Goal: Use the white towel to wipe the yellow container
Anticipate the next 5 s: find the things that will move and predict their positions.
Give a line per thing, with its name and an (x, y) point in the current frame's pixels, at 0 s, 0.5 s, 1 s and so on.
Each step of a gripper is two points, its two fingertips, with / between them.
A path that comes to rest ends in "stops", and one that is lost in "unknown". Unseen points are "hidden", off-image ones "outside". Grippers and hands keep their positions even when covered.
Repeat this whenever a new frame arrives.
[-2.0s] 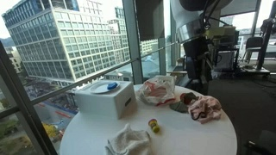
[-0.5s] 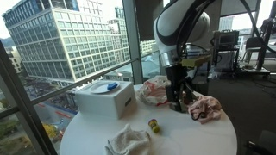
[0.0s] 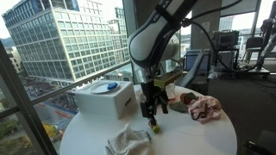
white towel: (129, 143) (129, 143) (129, 143) (129, 143) (129, 143) (131, 132) (133, 121) (141, 121) (151, 124) (151, 127) (151, 129)
gripper: (166, 113)/(155, 125) (156, 126)/(145, 137) (150, 132)/(140, 144) (149, 138)/(144, 144) (141, 138)/(141, 139) (133, 120)/(133, 120) (138, 98)/(137, 98) (155, 92)/(154, 92) (175, 98)/(172, 100) (177, 100)/(166, 104) (170, 111)/(156, 116)

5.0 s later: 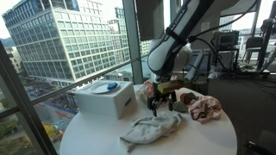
white towel: (151, 129) (151, 129) (151, 131) (146, 135) (148, 133) (148, 130) (147, 107) (148, 70) (155, 62) (160, 72) (158, 97)
gripper: (170, 111)/(156, 116) (165, 117)/(151, 122) (165, 125)/(154, 129) (159, 129)/(151, 133) (162, 126)/(154, 130) (160, 121)/(152, 125) (154, 92)/(146, 97) (153, 53)/(144, 59) (168, 21)/(158, 25) (170, 49)/(161, 54) (165, 76)/(157, 80)

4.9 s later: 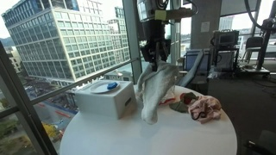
white towel: (157, 87) (163, 120) (167, 135) (167, 135) (167, 135) (167, 134) (167, 135) (167, 135) (167, 137) (167, 137) (166, 134)
gripper: (164, 67)/(156, 71) (169, 105)/(162, 111) (172, 120)/(166, 126) (173, 116)/(163, 126) (172, 118)/(167, 131) (162, 109)/(161, 124) (162, 112)/(162, 126) (163, 121)/(163, 127) (164, 128)/(164, 130) (163, 122)/(163, 124) (162, 118)/(162, 119)

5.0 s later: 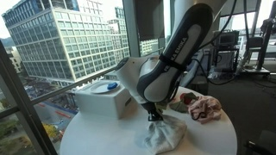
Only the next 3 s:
white towel: (166, 134) (162, 95) (157, 71) (138, 92) (143, 122) (145, 139) (146, 139)
yellow container with pink lid: hidden (177, 140) (173, 130) (174, 134) (175, 137) (173, 131) (175, 138)
gripper: (162, 118)/(162, 119) (157, 80)/(157, 81) (152, 49)/(152, 50) (134, 70)/(133, 71) (138, 109)/(137, 110) (141, 124)/(140, 129) (147, 104)/(140, 115)

